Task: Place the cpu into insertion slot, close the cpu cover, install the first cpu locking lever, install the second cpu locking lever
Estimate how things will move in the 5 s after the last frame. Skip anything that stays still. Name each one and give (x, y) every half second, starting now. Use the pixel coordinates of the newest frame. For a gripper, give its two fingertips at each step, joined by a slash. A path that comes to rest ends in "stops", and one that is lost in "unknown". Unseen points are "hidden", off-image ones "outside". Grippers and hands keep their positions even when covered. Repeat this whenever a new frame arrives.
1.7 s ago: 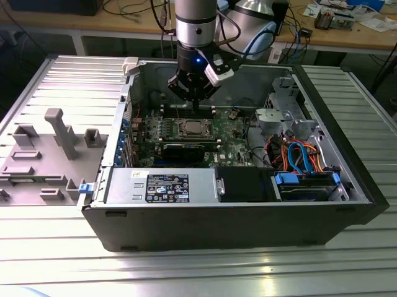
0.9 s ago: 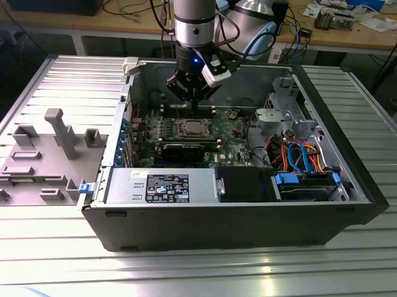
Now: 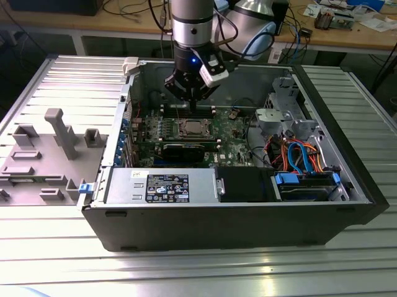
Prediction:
gripper: (193, 112)/(192, 112) (189, 112)/(189, 112) (187, 112)/(187, 112) (183, 112)/(183, 112) (180, 111)/(180, 111) (177, 111)/(176, 111) (172, 110)/(172, 110) (170, 109)/(170, 109) (169, 107)/(169, 107) (170, 106)/(169, 106) (172, 104)/(172, 104)

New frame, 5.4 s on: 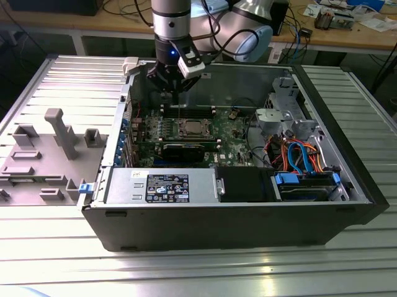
metal cpu locking lever: (179, 111) (187, 113) (192, 113) stops

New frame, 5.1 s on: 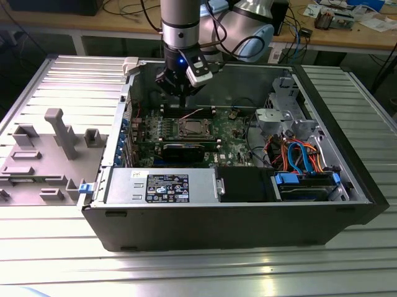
gripper: (183, 106)/(182, 106) (185, 107)/(184, 107) (187, 108)/(186, 108) (189, 108)/(189, 108) (191, 109)/(191, 109) (193, 110)/(193, 110) (195, 110)/(195, 110) stops

